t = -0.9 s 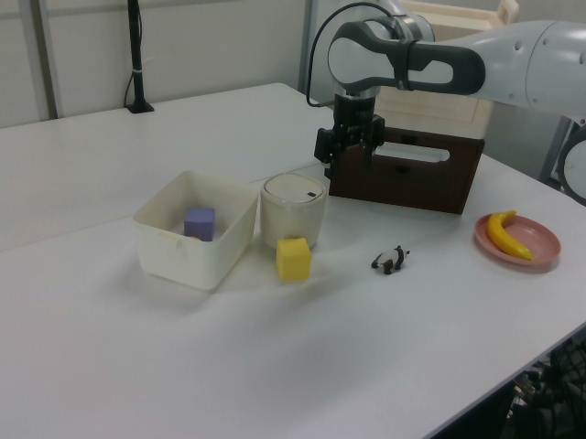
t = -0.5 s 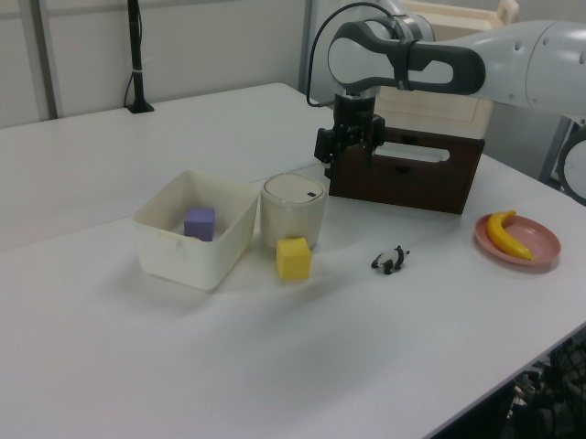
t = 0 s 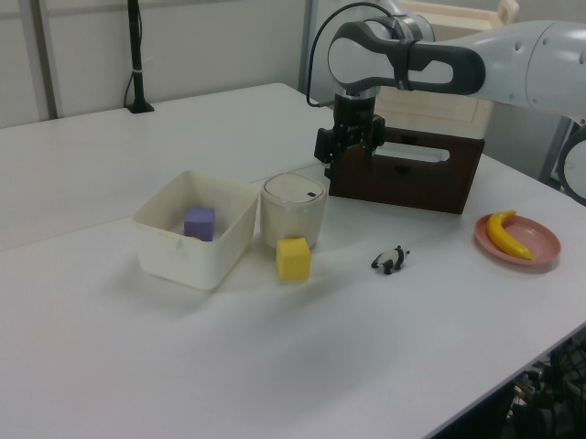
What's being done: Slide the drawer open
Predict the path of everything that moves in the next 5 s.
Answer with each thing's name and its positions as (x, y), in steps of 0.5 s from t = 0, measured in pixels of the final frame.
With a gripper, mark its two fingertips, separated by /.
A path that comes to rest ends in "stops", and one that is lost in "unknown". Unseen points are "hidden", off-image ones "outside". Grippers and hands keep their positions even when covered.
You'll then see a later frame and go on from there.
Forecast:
gripper: (365, 166)/(331, 176) (365, 166)/(331, 176) (373, 164)/(338, 174) (368, 168)/(334, 179) (362, 183)/(331, 195) (362, 184)/(352, 189) (409, 147)/(405, 156) (425, 138)/(422, 150) (416, 153)/(415, 165) (407, 157)/(406, 169) (397, 161)/(397, 174)

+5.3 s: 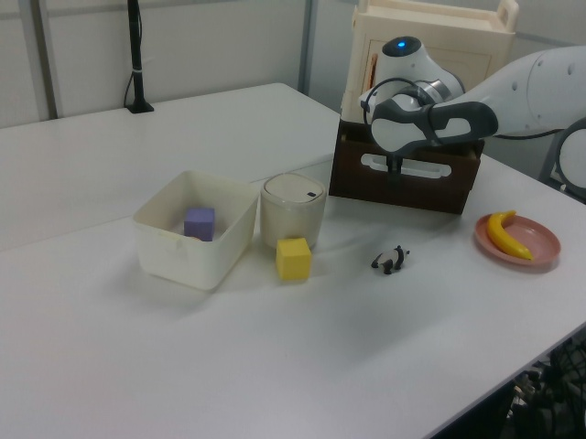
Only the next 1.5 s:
gripper: (393, 169)/(393, 181) (382, 169)/(381, 182) (357, 174)/(342, 188) (356, 175)/(320, 183)

